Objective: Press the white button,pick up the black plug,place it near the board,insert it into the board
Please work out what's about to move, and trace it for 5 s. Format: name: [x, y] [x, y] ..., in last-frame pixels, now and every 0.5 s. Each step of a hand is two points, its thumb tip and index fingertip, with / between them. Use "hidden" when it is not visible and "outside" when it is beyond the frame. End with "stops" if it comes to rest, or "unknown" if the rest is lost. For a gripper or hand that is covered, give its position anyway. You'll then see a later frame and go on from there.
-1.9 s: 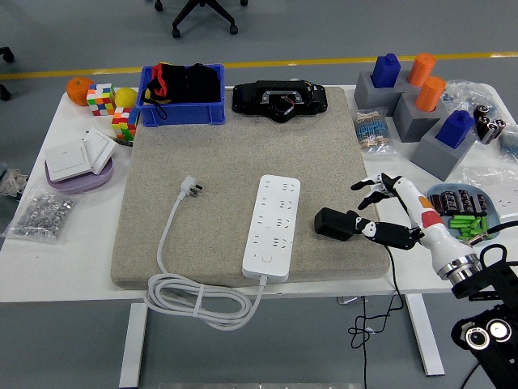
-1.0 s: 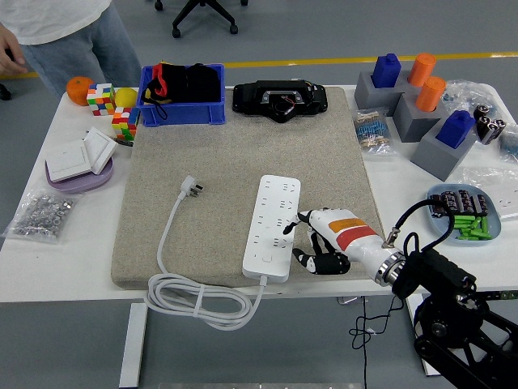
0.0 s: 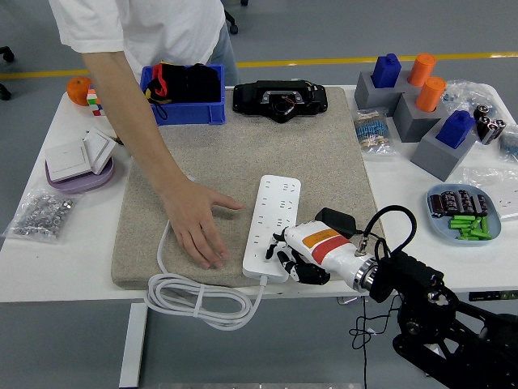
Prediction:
black plug adapter: [335, 224] [335, 224] [335, 224] [335, 224] hidden [335, 224] [335, 224] [335, 224] [333, 223] [330, 220] [314, 212]
black and white robot hand: [280, 254]/[268, 258] [279, 257]/[268, 261] [280, 255]/[268, 260] [280, 255]/[269, 261] [276, 224]/[262, 228] [304, 216]/[293, 200] [316, 229]/[316, 192] [322, 243]/[328, 197] [324, 238]/[323, 204] [326, 234]/[319, 206] [312, 226]/[303, 197]
human hand on the left: [241, 207]/[226, 257] [266, 150]/[274, 172] [264, 154]/[276, 174] [264, 154]/[277, 174] [264, 154]/[277, 174] [254, 172]/[248, 199] [207, 199]/[192, 225] [178, 218]/[160, 240] [171, 213]/[157, 237] [168, 209]/[155, 236] [169, 208]/[155, 236]
human hand on the right: outside outside [234, 7]/[238, 10] [235, 9]/[239, 12] [236, 10]/[240, 13] [234, 9]/[238, 12] [249, 43]/[253, 49] [274, 80]/[283, 84] [273, 85]/[290, 89] [273, 88]/[295, 92] [273, 88]/[295, 92]

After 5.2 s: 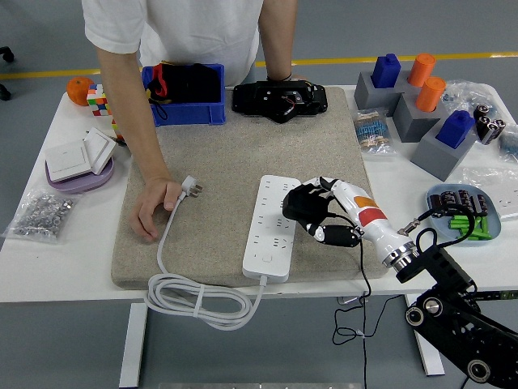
black plug adapter: [304, 207] [280, 216] [283, 215] [287, 213] [291, 214] [292, 215] [290, 216] [291, 220] [287, 216] [287, 221] [287, 221]
black and white robot hand: [303, 223]/[293, 192] [280, 233]/[270, 200] [281, 231]/[271, 199] [285, 229]/[275, 198] [289, 229]/[279, 198] [289, 230]/[280, 199] [287, 232]/[278, 202] [287, 235]/[278, 204] [283, 231]/[275, 200] [282, 244]/[274, 197] [280, 231]/[284, 176]
human hand on the left: [169, 208]/[155, 236] [171, 209]/[157, 237] [172, 208]/[159, 237] [172, 208]/[159, 236] [173, 208]/[160, 236] [173, 208]/[160, 236] [173, 208]/[160, 236] [174, 209]/[161, 237] [174, 209]/[159, 237] [155, 192]/[149, 225] [55, 36]/[91, 70]
human hand on the right: [273, 88]/[295, 92] [273, 88]/[296, 92] [273, 88]/[298, 92] [277, 88]/[310, 88] [277, 88]/[312, 88] [277, 88]/[312, 88] [277, 88]/[312, 88] [277, 88]/[312, 88] [277, 88]/[312, 88] [277, 88]/[312, 88] [277, 82]/[300, 85]

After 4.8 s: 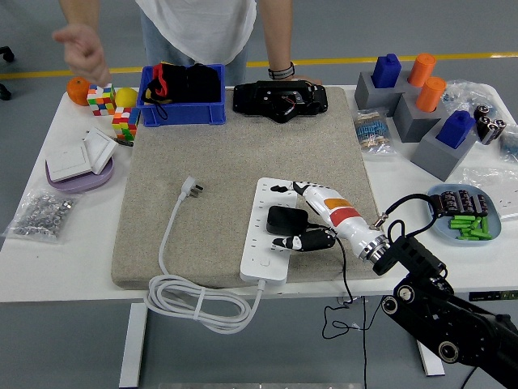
black and white robot hand: [274, 241]/[272, 189] [288, 215]/[301, 157] [337, 194]/[358, 144] [376, 182]/[403, 137] [409, 172]/[443, 132] [431, 166]/[470, 125] [444, 162]/[482, 121] [449, 160]/[481, 120] [451, 158]/[482, 120] [459, 157]/[489, 122] [463, 156]/[493, 122]
human hand on the right: [277, 88]/[312, 88] [277, 75]/[283, 81] [189, 28]/[197, 33] outside outside outside outside outside outside outside outside

